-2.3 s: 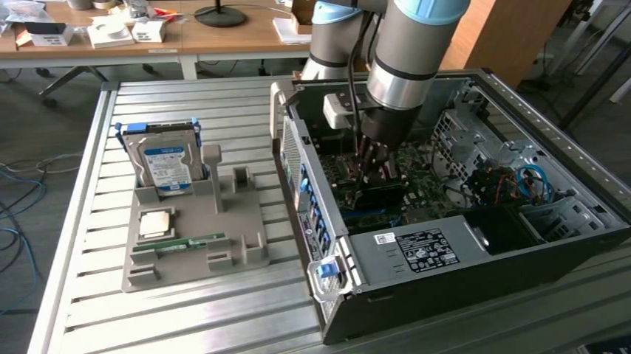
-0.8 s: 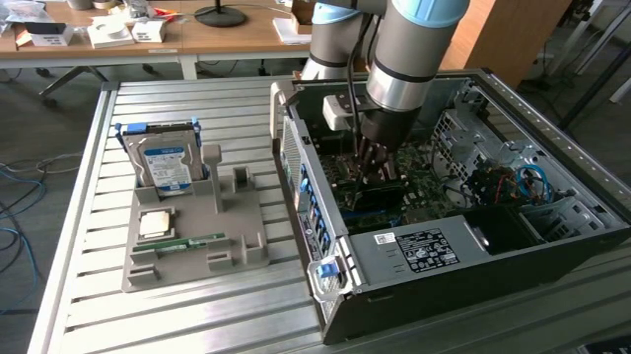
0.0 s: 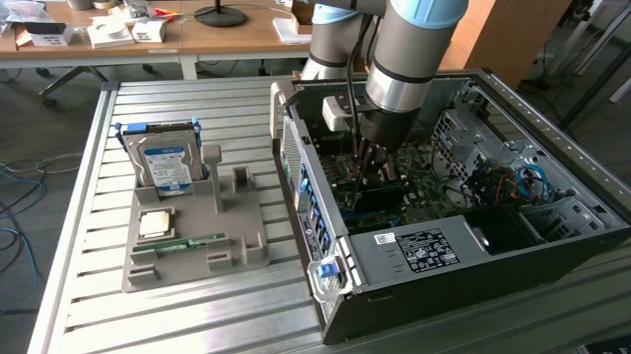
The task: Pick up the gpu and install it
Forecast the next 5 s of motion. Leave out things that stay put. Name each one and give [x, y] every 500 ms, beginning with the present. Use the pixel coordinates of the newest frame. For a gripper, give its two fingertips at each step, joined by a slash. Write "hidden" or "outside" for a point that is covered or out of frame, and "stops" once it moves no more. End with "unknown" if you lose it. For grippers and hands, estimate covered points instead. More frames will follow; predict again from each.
robot gripper: [369, 187]/[368, 182] [369, 187]/[368, 182] [369, 187]/[368, 181] [370, 184]/[368, 177] [373, 178]/[370, 170] [375, 173]/[371, 165] [376, 167]/[373, 160] [378, 162]/[375, 155] [380, 156]/[376, 149] [384, 155]/[380, 148] [388, 154]/[384, 147]

